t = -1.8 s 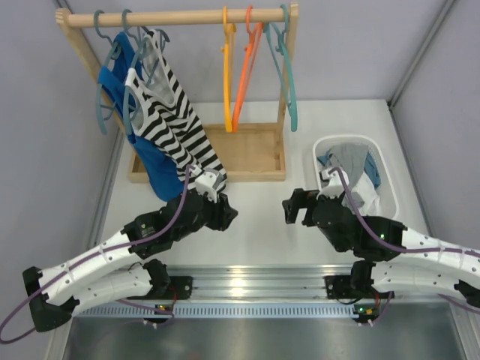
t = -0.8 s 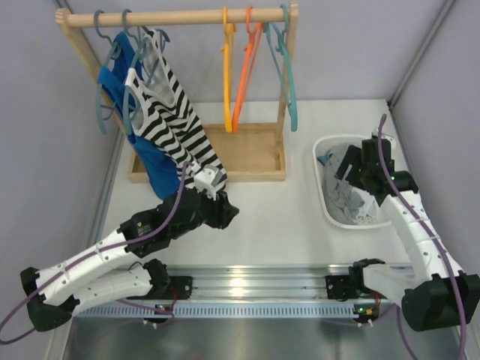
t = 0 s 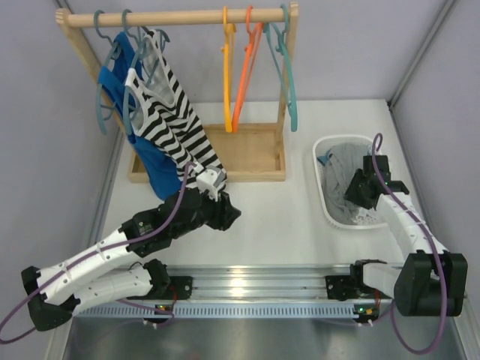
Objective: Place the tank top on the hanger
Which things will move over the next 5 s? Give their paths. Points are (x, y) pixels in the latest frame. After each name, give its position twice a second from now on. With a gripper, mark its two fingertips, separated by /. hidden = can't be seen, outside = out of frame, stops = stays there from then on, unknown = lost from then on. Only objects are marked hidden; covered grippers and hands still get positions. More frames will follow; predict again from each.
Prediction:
gray tank top: (345, 180) (345, 180) (344, 182) (342, 180) (336, 176) (335, 178) (335, 180) (333, 181) (319, 175) (287, 156) (263, 149)
robot's left gripper: (229, 206)/(240, 212) (231, 208)/(242, 213) (231, 208)/(243, 213) (235, 206)/(246, 212) (267, 196)/(279, 203) (304, 180)/(317, 189) (309, 169)/(322, 177) (314, 173)/(314, 173) (284, 156)/(284, 156) (239, 105)/(239, 105) (210, 84)/(210, 84)
robot's right gripper: (347, 198)/(356, 202) (347, 200)/(351, 202) (354, 176)/(354, 176) (346, 143)/(347, 143) (345, 121)/(346, 122) (345, 128)/(345, 129) (345, 132)/(346, 132) (345, 132)/(345, 133) (340, 123)/(340, 123) (336, 70)/(336, 70) (330, 56)/(330, 56)

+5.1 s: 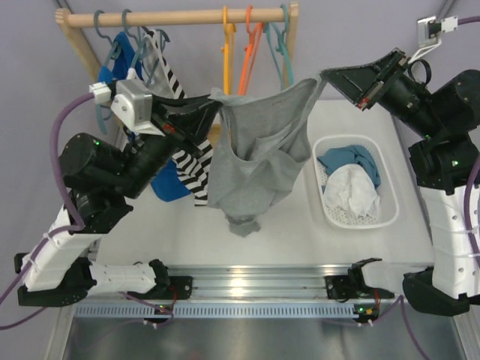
gray tank top: (258, 148) (262, 199) (263, 220) stops
robot's left gripper: (221, 94)/(221, 94) (241, 179)/(241, 179) (243, 207)/(243, 207) (239, 202)/(248, 203) (225, 198)/(234, 200) (195, 132)/(206, 136) (224, 60)/(242, 61) (215, 60)/(232, 61) (224, 74)/(239, 76) (221, 81)/(231, 82) (219, 80)/(222, 80)
robot's right gripper: (323, 71)/(323, 71) (303, 160)/(304, 160) (289, 198)/(289, 198) (288, 189)/(293, 192) (289, 182)/(301, 187) (295, 184)/(309, 189) (299, 192)/(313, 196) (300, 194)/(314, 198) (300, 196)/(314, 200) stops

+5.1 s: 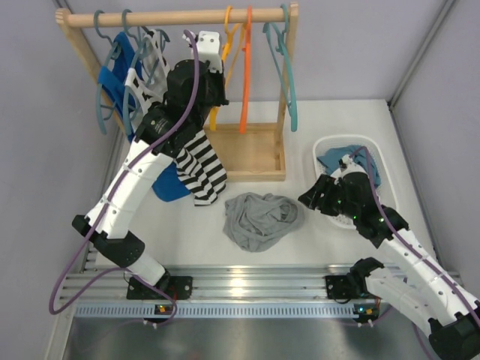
yellow hanger: (224, 65) (221, 59) (212, 58) (205, 87) (208, 158) (221, 200) (228, 213) (231, 214) (236, 213) (249, 210) (261, 209)
robot's left gripper: (219, 79)/(222, 80) (217, 72)/(220, 73) (206, 72)/(209, 72) (193, 99)/(196, 99) (192, 173)/(195, 174) (205, 211)/(207, 212) (210, 221)/(211, 222) (213, 222)/(214, 224) (218, 221)/(219, 222) (232, 216)/(233, 217) (244, 217)/(245, 218)
robot's right gripper: (300, 198)/(313, 202) (300, 198)/(312, 202) (299, 199)/(312, 202) (300, 199)/(313, 202) (303, 204)/(311, 205) (300, 214)/(307, 214) (297, 213)/(305, 213) (296, 209)/(302, 209) (301, 209)/(301, 209) (293, 198)/(293, 198) (287, 185)/(287, 185)

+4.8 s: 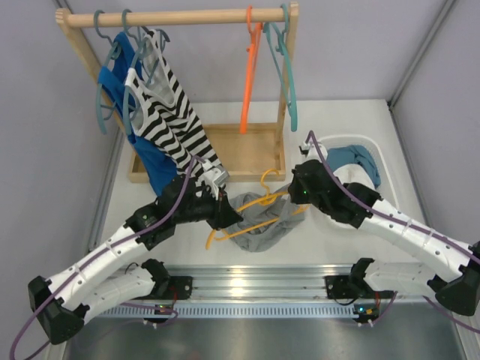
yellow hanger: (259, 209) (265, 207) (269, 206) (275, 204) (282, 203) (285, 203) (287, 204) stops
robot's left gripper: (242, 217)/(243, 218) (251, 213)/(252, 214) (254, 211)/(255, 212) (257, 210)/(258, 211) (266, 209)/(267, 210) (269, 210)/(270, 211) (270, 210)/(270, 211) (257, 200)/(262, 202) (249, 201)/(257, 203) (233, 191)/(248, 193) (223, 201)/(233, 201)
robot's right gripper: (289, 188)/(290, 188) (286, 185)/(287, 185) (292, 185)/(293, 185) (292, 182)/(300, 181) (287, 186)/(299, 183) (281, 185)/(292, 182) (285, 185)/(292, 183) (288, 183)/(293, 182) (289, 185)/(294, 184) (294, 184)/(298, 183) (297, 186)/(301, 184)

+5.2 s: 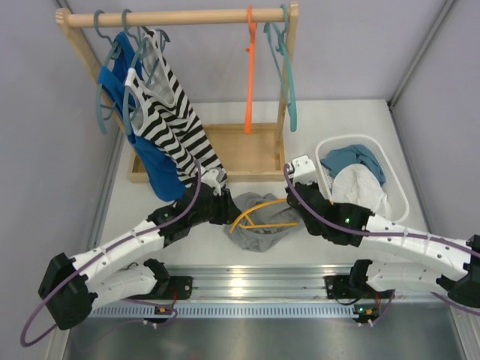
yellow hanger: (289, 208) (289, 208) (289, 207) (289, 206) (290, 204) (292, 201) (291, 200) (290, 200) (285, 200) (277, 200) (274, 201)
robot's left gripper: (232, 212)/(241, 213) (239, 218)/(249, 221) (240, 223)/(249, 226) (242, 222)/(242, 222) (235, 217)/(235, 217) (227, 220)/(227, 220) (226, 218)/(226, 218) (232, 208)/(232, 208) (243, 199)/(243, 199) (250, 193)/(250, 193) (246, 193)/(255, 195)
robot's right gripper: (296, 187)/(300, 186) (297, 187)/(300, 185) (297, 187)/(300, 185) (297, 185)/(300, 184) (298, 182)/(301, 181) (301, 180)/(305, 180) (301, 179)/(305, 178) (301, 179)/(305, 179) (290, 179)/(293, 178) (281, 179)/(285, 178) (278, 179)/(282, 179)

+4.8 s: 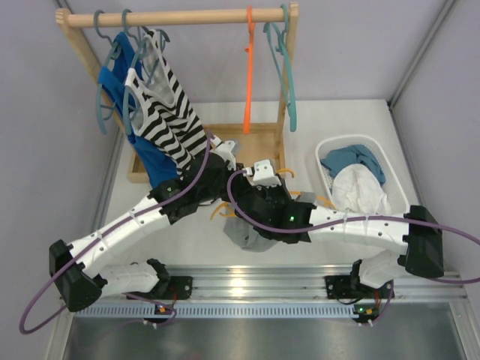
gray tank top: (263, 217) (263, 217) (263, 217) (265, 216) (266, 216) (266, 215) (264, 212) (259, 208) (241, 192) (222, 170) (220, 151)
yellow hanger: (274, 200) (274, 201) (275, 202) (277, 203) (279, 204) (278, 203) (264, 194) (241, 182) (211, 157) (192, 127) (191, 97)
robot's left gripper: (250, 190)/(255, 191) (236, 187)/(247, 191) (238, 194)/(248, 202) (243, 197)/(252, 206) (249, 208)/(252, 210) (252, 212)/(254, 214) (244, 208)/(245, 210) (230, 202)/(232, 203) (202, 182)/(205, 182) (177, 149)/(181, 149) (174, 118)/(178, 118)
robot's right gripper: (279, 179)/(282, 178) (278, 180)/(282, 179) (278, 180)/(281, 179) (277, 180)/(281, 179) (276, 179)/(280, 178) (274, 178)/(277, 177) (250, 178)/(276, 167) (271, 166)/(306, 158) (285, 163)/(321, 157) stops

